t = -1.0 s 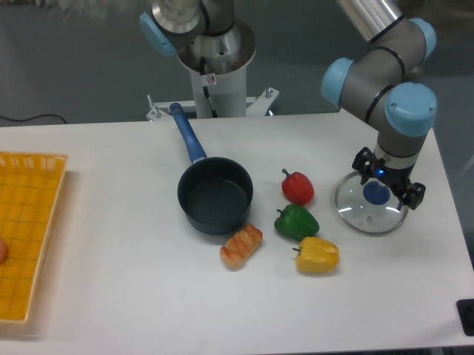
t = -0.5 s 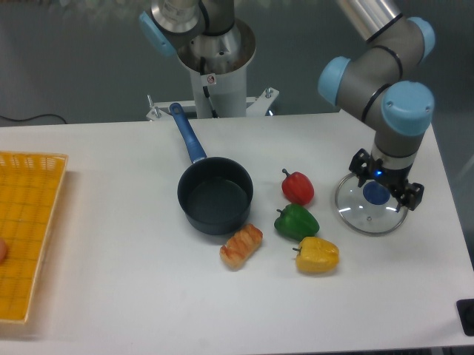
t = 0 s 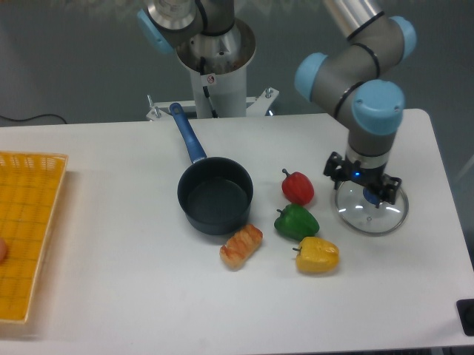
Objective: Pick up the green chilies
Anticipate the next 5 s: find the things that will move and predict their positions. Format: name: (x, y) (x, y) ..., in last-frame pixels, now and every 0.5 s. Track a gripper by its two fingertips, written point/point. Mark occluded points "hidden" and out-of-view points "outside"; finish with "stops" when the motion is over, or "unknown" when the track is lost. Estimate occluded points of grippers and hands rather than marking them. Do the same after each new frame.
gripper: (377, 202)/(339, 185) (335, 206)/(295, 199) (335, 197)/(297, 209) (348, 188)/(319, 213) (330, 199)/(303, 225) (331, 200)/(304, 226) (326, 202)/(301, 231) (315, 205)/(290, 233) (308, 209)/(285, 235) (304, 214)/(288, 232) (307, 207)/(291, 223)

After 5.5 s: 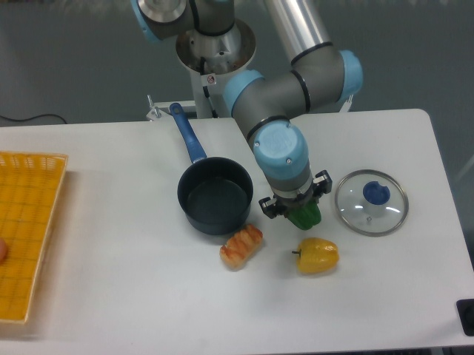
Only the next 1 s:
gripper: (311, 200)/(289, 210) (316, 208)/(291, 206) (313, 212)/(287, 207)

